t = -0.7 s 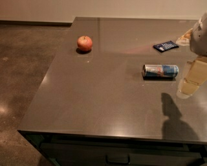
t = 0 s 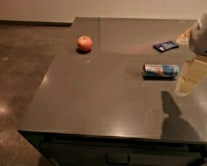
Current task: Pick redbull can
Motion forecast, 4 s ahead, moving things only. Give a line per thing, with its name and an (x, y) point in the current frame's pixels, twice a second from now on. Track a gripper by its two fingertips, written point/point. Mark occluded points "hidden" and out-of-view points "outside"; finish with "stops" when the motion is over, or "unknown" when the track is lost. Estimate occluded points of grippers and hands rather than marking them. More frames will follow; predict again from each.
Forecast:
blue and silver Red Bull can: (160, 71) (160, 71) (160, 71) (160, 71) (160, 71) (161, 71) (161, 69) (160, 62) (158, 50)
robot gripper: (180, 94)/(178, 41) (173, 89)/(174, 41) (169, 86)/(169, 44) (165, 85)/(164, 48) (163, 87)/(161, 54) (160, 82)/(158, 63) (159, 77)/(158, 64) (159, 69)/(157, 58) (157, 57)/(155, 46)

